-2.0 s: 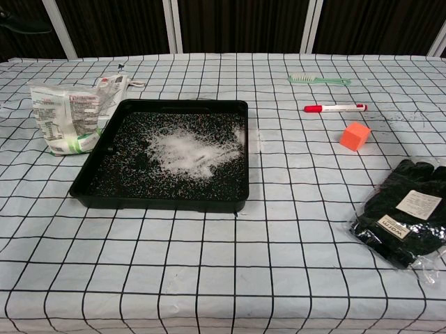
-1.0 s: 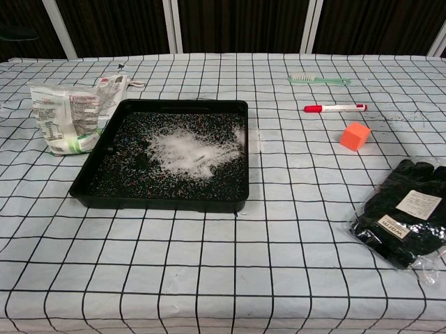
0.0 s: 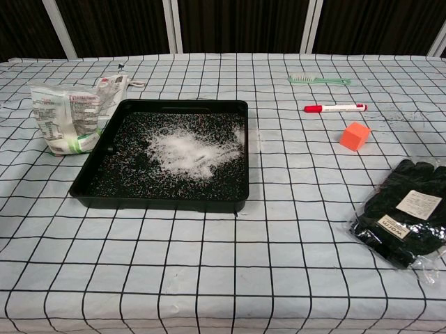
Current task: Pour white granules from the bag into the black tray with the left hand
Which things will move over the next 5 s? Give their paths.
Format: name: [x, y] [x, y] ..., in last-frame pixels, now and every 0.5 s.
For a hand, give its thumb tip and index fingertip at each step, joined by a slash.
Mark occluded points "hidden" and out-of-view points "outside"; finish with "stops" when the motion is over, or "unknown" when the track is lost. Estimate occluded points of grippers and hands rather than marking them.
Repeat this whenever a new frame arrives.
white and green plastic bag of granules: [68, 119] [68, 119] [68, 119] [68, 119] [72, 119] [68, 120] [66, 108] [61, 69] [100, 30] [127, 45] [111, 46]
left robot hand: outside outside [52, 151]/[47, 95] [68, 151]/[64, 103] [82, 146]/[76, 112] [76, 136]/[73, 115] [72, 122]/[70, 102] [66, 87]/[63, 64] [100, 43]/[100, 25] [126, 62]/[131, 41] [109, 64]/[118, 43]

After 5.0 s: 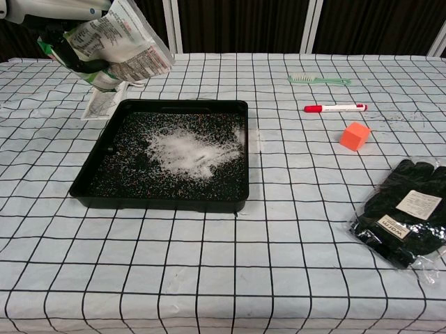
white and green plastic bag of granules: [111, 46] [102, 46] [103, 59] [106, 68] [118, 48] [104, 31] [53, 28] [27, 64] [33, 99] [53, 106] [60, 113]
left robot hand: [109, 64]/[118, 43] [98, 63]/[109, 42] [98, 74]/[111, 54] [99, 81]/[114, 63] [118, 65]/[123, 43] [108, 40]/[104, 23] [62, 35]/[52, 20] [34, 79]/[26, 59] [41, 111]/[34, 91] [62, 117]/[56, 99] [68, 124]/[63, 106]

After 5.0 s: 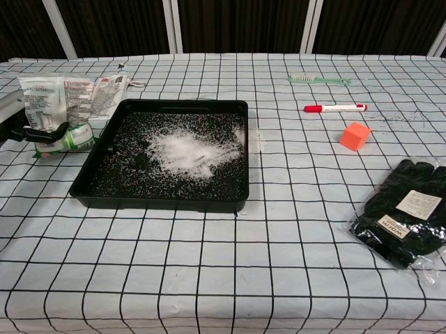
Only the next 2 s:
white and green plastic bag of granules: [60, 113] [59, 123] stops
left robot hand: [68, 124]/[63, 106] [75, 133]/[64, 108] [56, 137]/[43, 97] [13, 131]/[22, 84] outside

